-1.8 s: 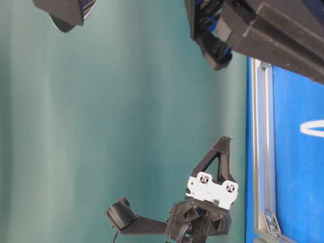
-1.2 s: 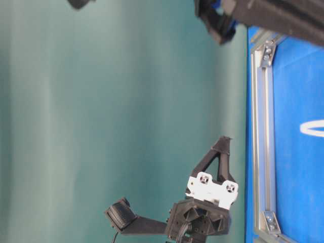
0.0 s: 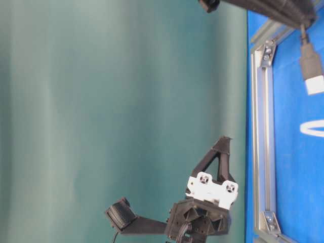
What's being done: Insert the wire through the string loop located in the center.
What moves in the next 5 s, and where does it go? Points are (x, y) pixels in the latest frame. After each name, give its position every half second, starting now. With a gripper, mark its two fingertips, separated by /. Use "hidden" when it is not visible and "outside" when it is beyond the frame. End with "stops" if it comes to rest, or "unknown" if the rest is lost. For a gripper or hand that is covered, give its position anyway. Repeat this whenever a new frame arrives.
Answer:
black USB wire: (310, 65) (301, 69) (299, 70) (299, 70) (299, 70) (299, 70) (299, 70) (308, 92) (318, 126) (317, 144) (320, 144)
right gripper: (303, 26)/(310, 23) (294, 34)/(302, 30) (292, 35)/(301, 31) (292, 35)/(301, 31) (292, 35)/(301, 31) (292, 35)/(301, 31) (292, 35)/(301, 31) (303, 60)/(310, 56) (315, 99)/(322, 95) (314, 124)/(321, 120) (316, 127)/(323, 124)

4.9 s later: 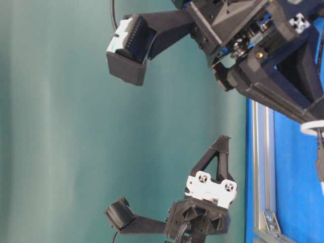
left gripper: (227, 137)/(224, 136) (246, 139)/(242, 138) (277, 146)/(271, 144) (287, 150)/(275, 146) (300, 154)/(284, 149) (313, 156)/(304, 151) (323, 158)/(320, 153) (323, 156)/(320, 152) (323, 157)/(320, 153) (323, 163)/(319, 159) (323, 169)/(319, 168)

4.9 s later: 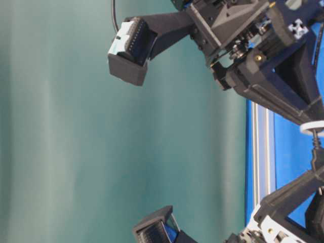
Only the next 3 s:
black USB wire: (316, 141) (316, 140) (314, 147) (312, 166) (309, 185) hidden hidden
right gripper: (312, 129)/(320, 126) (309, 128)/(322, 117) (308, 128)/(323, 110) (309, 127)/(323, 108) (311, 126)/(323, 105) (312, 125)/(323, 103) (313, 123)/(323, 102)

